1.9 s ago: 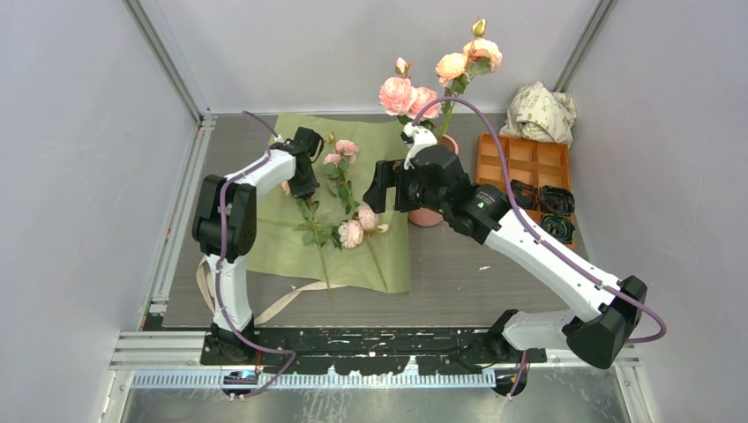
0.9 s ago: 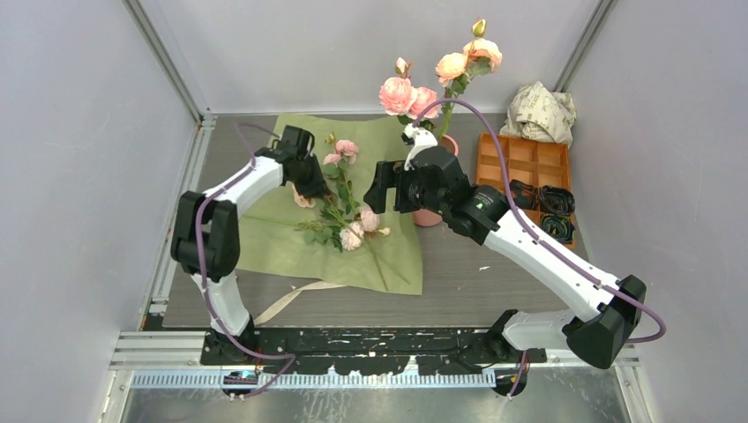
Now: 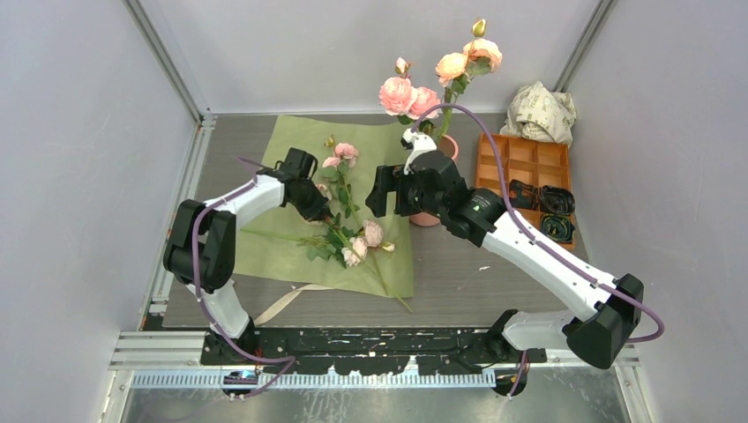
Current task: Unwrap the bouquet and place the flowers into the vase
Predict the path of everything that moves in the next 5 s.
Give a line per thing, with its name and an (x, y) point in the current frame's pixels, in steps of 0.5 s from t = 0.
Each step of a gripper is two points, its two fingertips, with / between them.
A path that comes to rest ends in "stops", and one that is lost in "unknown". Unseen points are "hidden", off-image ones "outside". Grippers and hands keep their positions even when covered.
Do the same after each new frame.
peach rose stem: (342, 237) (345, 168) (348, 99) (384, 52) (403, 51) (418, 53) (427, 64) (432, 82) (436, 101) (438, 110) (438, 110)
robot's left gripper: (330, 217)/(331, 216) (325, 175)/(326, 174) (327, 85)/(329, 85) (386, 35)/(388, 36) (408, 6)/(410, 7) (426, 40)/(427, 41) (419, 59)/(436, 66) (418, 64)/(448, 73) (308, 101)/(340, 102) (317, 191)/(344, 202) (331, 211)/(349, 221)
robot's right gripper: (368, 201)/(400, 196) (374, 198)/(407, 193) (402, 190)/(438, 190) (489, 197)/(519, 210) (488, 202)/(520, 216) (489, 202)/(520, 216) (486, 201)/(518, 216) (480, 202)/(513, 216) (460, 195)/(494, 205) (437, 184)/(470, 187) (438, 194)/(469, 197)

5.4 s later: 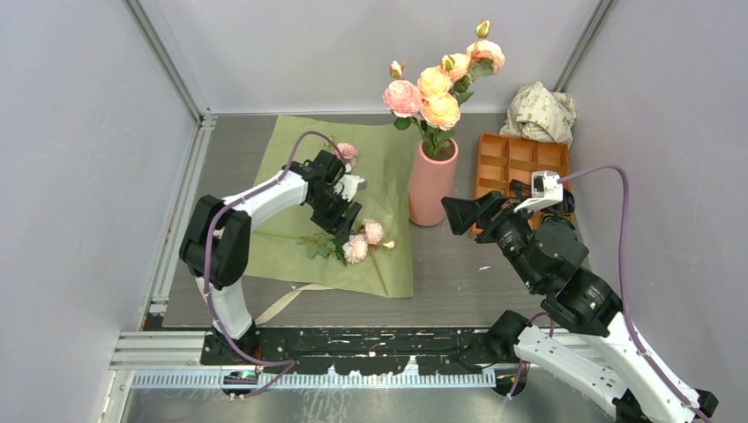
pale pink rose stem: (344, 243) (343, 244) (339, 237) (338, 205) (327, 162) (346, 125) (379, 89) (412, 53) (428, 74) (451, 115) (464, 135)
robot's left gripper: (333, 233)/(347, 241) (332, 241)/(342, 247) (332, 244)/(334, 245) (334, 196)/(336, 197) (324, 166)/(326, 166) (304, 129)/(306, 130) (354, 51)/(356, 52) (412, 38)/(414, 39) (429, 60)/(431, 62) (431, 95)/(447, 104) (350, 105)/(371, 112)
robot's right gripper: (442, 197)/(473, 199) (438, 198)/(469, 201) (434, 199)/(465, 201) (434, 197)/(465, 200) (437, 195)/(469, 199) (440, 192)/(473, 197) (461, 190)/(495, 200) (473, 192)/(508, 203) (473, 193)/(508, 204) (472, 194)/(506, 205) (464, 189)/(499, 198)

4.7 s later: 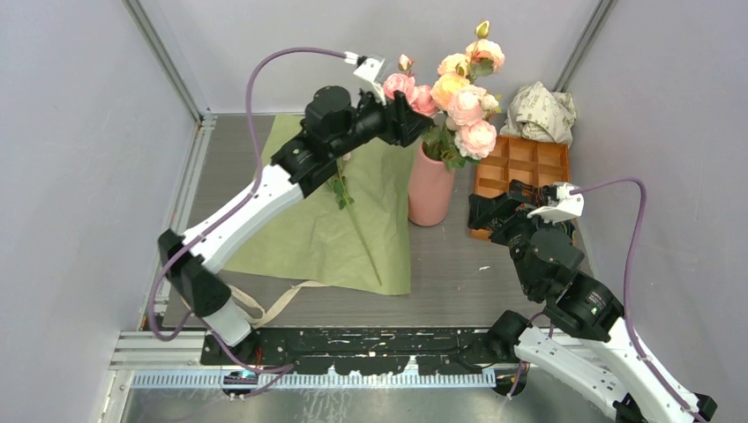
pink rose stem with small blooms: (342, 182) (342, 182) (342, 182) (342, 182) (342, 182) (342, 182) (341, 167) (337, 141) (346, 110) (433, 57) (422, 38)
robot's left gripper: (412, 109)/(430, 117) (298, 111)/(320, 115) (260, 131)/(285, 130) (211, 140)/(236, 132) (214, 144)/(241, 136) (213, 147)/(241, 139) (211, 152)/(240, 144) (195, 159)/(224, 149) (193, 159)/(223, 149) (205, 156)/(235, 147) (214, 151)/(244, 143)
robot's right gripper: (470, 194)/(505, 205) (456, 169)/(491, 175) (329, 102)/(368, 96) (301, 199)/(334, 189) (331, 192)/(352, 187) (332, 194)/(353, 190) (336, 197)/(347, 195) (339, 195)/(340, 194) (337, 125)/(340, 125) (430, 69)/(433, 68) (408, 53)/(411, 52)

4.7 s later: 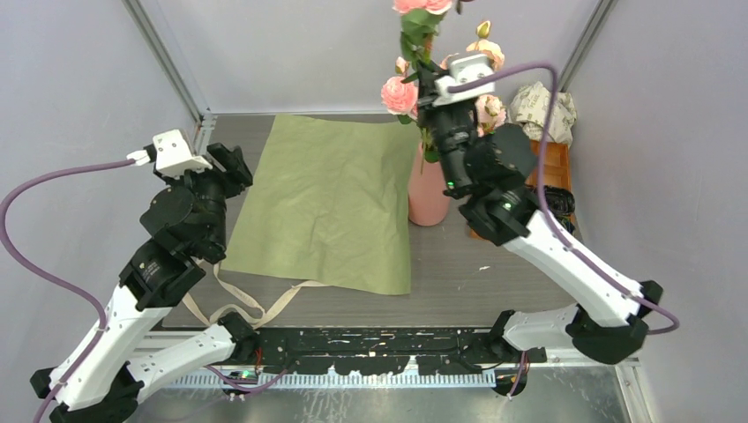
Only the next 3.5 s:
pink rose stem with small blooms: (422, 44) (421, 31) (427, 30) (443, 50) (456, 79) (457, 105) (458, 107) (450, 115)
robot's left gripper: (210, 154)/(240, 145) (216, 151)/(246, 142) (221, 150)/(251, 142) (228, 149)/(258, 142) (233, 149)/(263, 142) (236, 149)/(266, 142) (238, 149)/(269, 142) (233, 147)/(263, 140)
robot's right gripper: (422, 59)/(426, 58) (420, 38)/(423, 37) (438, 43)/(441, 43) (437, 80)/(440, 80) (427, 95)/(474, 93) (442, 89)/(492, 92) (527, 78)/(575, 90) (549, 80)/(589, 102)

